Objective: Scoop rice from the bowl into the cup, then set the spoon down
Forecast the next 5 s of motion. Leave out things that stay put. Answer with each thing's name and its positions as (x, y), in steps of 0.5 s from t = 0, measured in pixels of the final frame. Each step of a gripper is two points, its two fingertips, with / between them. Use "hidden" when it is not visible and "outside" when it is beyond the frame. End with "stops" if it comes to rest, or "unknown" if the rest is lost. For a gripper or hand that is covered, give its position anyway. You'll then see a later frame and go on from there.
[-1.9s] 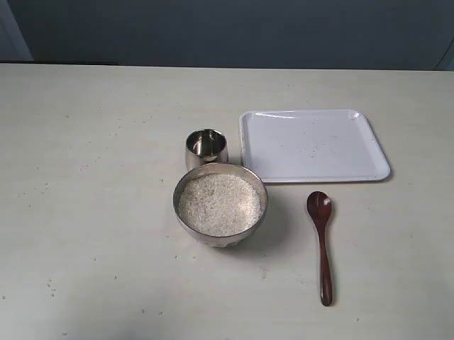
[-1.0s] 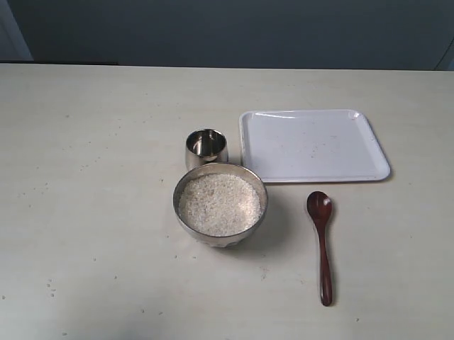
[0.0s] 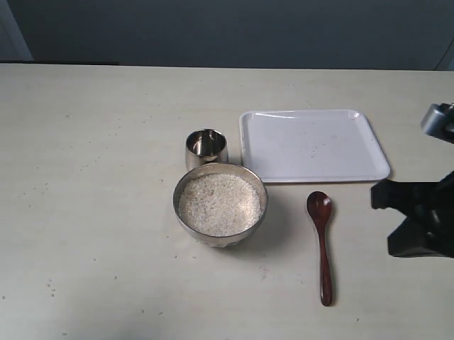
dark red wooden spoon: (322, 245) (322, 245) (322, 245) (322, 245) (322, 245) (322, 245) (322, 245) (322, 247) (336, 246) (337, 181) (306, 183)
robot's right gripper: (388, 252)/(388, 252) (342, 272)/(342, 272) (325, 266)/(326, 266) (307, 271)/(348, 273) (307, 271)/(347, 273) (303, 266)/(342, 268) (302, 268)/(340, 270) (316, 278)/(329, 278) (336, 283)/(350, 281) (357, 222)/(369, 215) (339, 209)/(344, 196)

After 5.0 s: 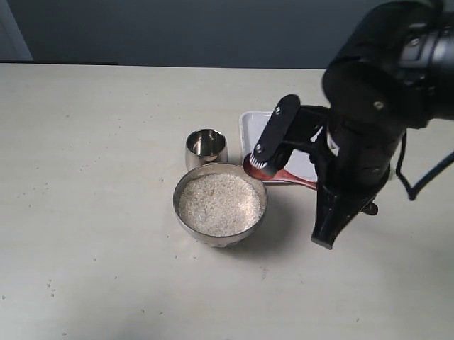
dark red wooden spoon: (306, 183) (282, 184) (258, 184) (255, 193) (255, 201) (253, 205) (245, 208) (243, 210) (244, 205) (254, 187) (254, 171)
robot's right gripper: (339, 209)/(344, 196) (301, 182)/(302, 168) (294, 189)/(294, 175) (290, 202)/(290, 188) (288, 213)/(289, 200) (287, 219)/(288, 205) (276, 220)/(277, 207) (274, 226)/(276, 213) (275, 225)/(279, 211) (284, 218)/(290, 206) (279, 199)/(286, 188)

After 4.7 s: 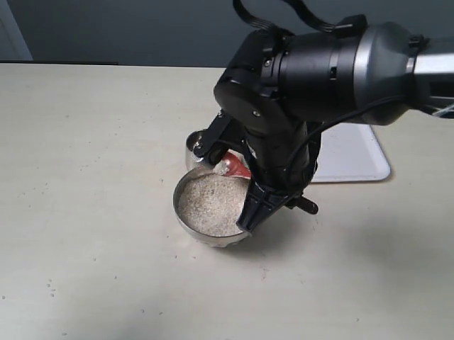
dark red wooden spoon: (258, 181) (252, 164) (248, 153) (248, 151) (252, 145) (250, 143) (249, 140) (249, 134) (248, 131) (246, 128) (244, 129)
robot's right gripper: (287, 206)/(294, 195) (276, 188)/(283, 178) (266, 182)/(273, 172) (269, 174)/(276, 165) (278, 165)/(284, 155) (277, 163)/(283, 152) (275, 159)/(280, 148) (280, 149)/(283, 138) (278, 147)/(281, 135) (278, 143)/(281, 131) (276, 143)/(279, 132)

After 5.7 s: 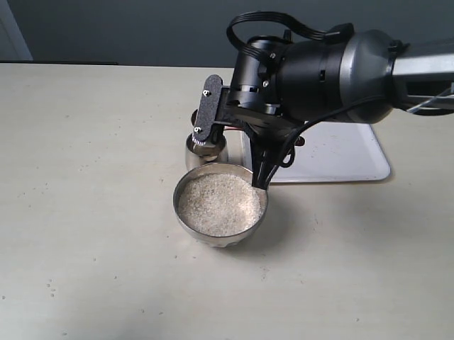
dark red wooden spoon: (245, 130) (247, 129) (250, 129) (257, 133) (248, 124) (253, 132) (275, 122) (271, 115) (278, 115) (316, 119) (315, 146)
robot's right gripper: (277, 144)/(280, 132) (277, 144)/(280, 132) (279, 143)/(281, 131) (291, 144)/(293, 132) (284, 133)/(285, 120) (290, 144)/(291, 132) (300, 139)/(303, 127) (295, 134)/(299, 122) (294, 142)/(297, 130) (346, 142)/(353, 133) (333, 173)/(339, 165)

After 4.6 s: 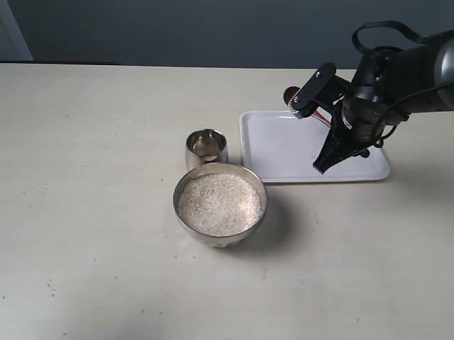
dark red wooden spoon: (325, 120) (313, 153) stops
robot's right gripper: (343, 147)/(351, 139) (332, 176)/(339, 168) (330, 179)/(343, 162) (348, 150)/(365, 132) outside outside outside outside outside stops

